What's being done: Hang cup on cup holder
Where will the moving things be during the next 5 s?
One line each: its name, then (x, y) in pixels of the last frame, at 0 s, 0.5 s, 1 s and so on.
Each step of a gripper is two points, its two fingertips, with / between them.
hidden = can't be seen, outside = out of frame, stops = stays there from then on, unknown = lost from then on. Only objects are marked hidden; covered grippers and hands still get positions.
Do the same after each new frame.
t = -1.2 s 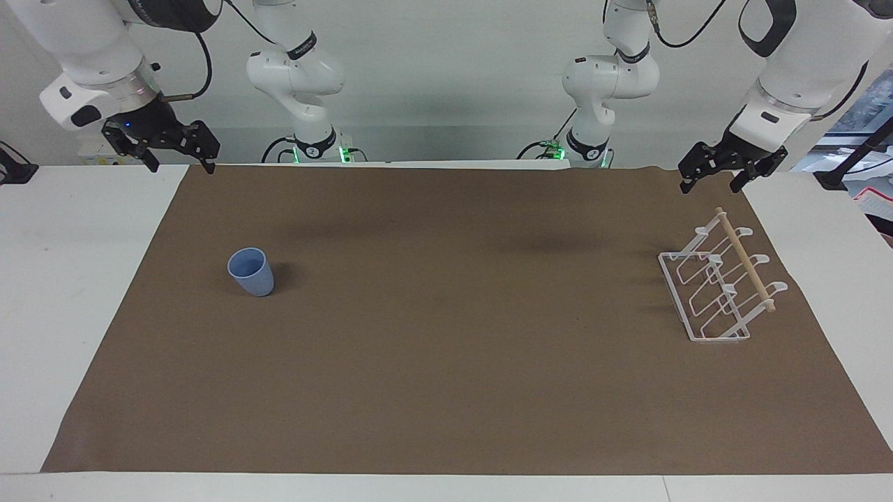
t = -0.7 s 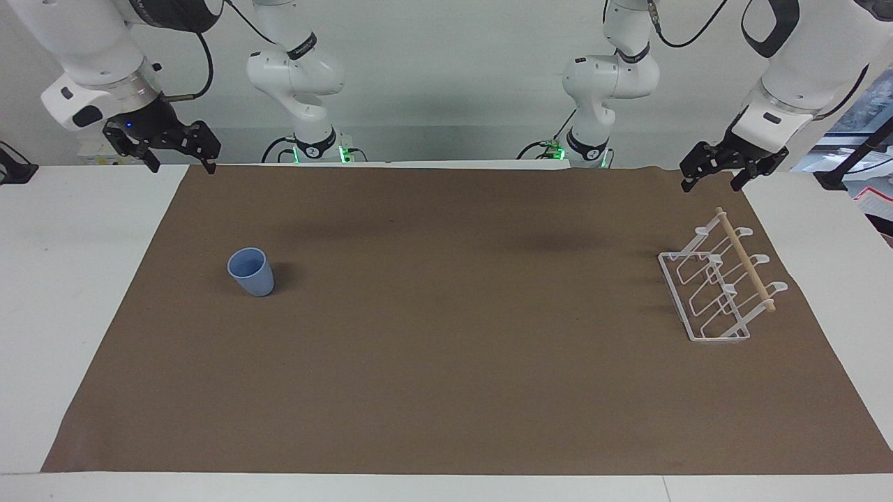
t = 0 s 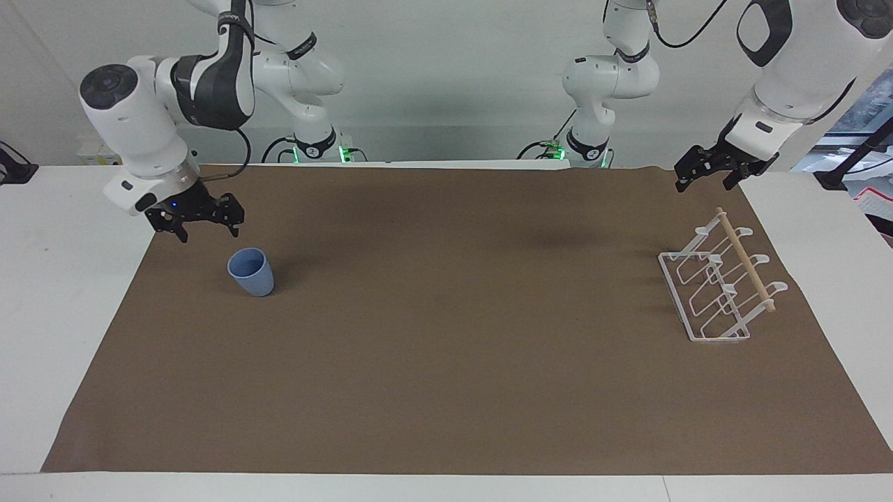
blue cup: (251, 272) (251, 272) (251, 272) (274, 253) (351, 223) (436, 200) (509, 182) (531, 181) (537, 186) (575, 204) (661, 246)
robot's left gripper: (682, 187)/(726, 184) (682, 187)/(726, 184) (683, 187)/(726, 183) (683, 189)/(724, 181) (660, 198)/(678, 176) (627, 206)/(617, 170) (576, 201)/(564, 164) (542, 206)/(534, 168) (536, 207)/(530, 176) (586, 227)/(578, 198) (670, 263)/(665, 233)
robot's right gripper: (186, 238)/(234, 233) (200, 272)/(242, 264) (221, 272)/(243, 268) (243, 261)/(244, 260) (342, 231)/(343, 230) (438, 195)/(439, 194) (494, 189)/(495, 188) (519, 186)/(520, 185) (518, 190)/(521, 188) (427, 230)/(454, 213) (257, 243)/(301, 235)

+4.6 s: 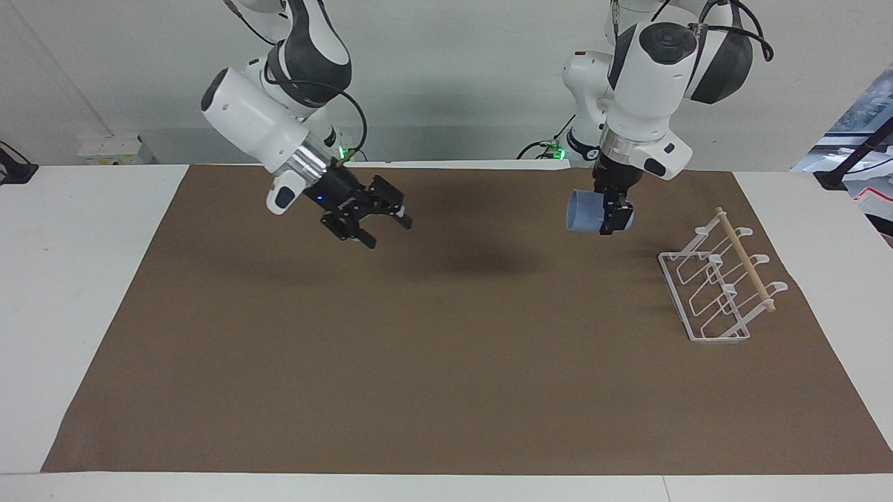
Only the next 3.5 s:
blue cup: (599, 212) (687, 260) (737, 276) (758, 276) (732, 290) (712, 300) stops
robot's left gripper: (610, 233)/(601, 205) (692, 275)/(688, 242) (751, 296)/(743, 261) (771, 292)/(758, 258) (749, 303)/(738, 269) (735, 302)/(723, 261) (714, 274)/(724, 232) (695, 242)/(731, 217)
robot's right gripper: (374, 244)/(408, 227) (214, 225)/(263, 222) (171, 164)/(226, 166) stops

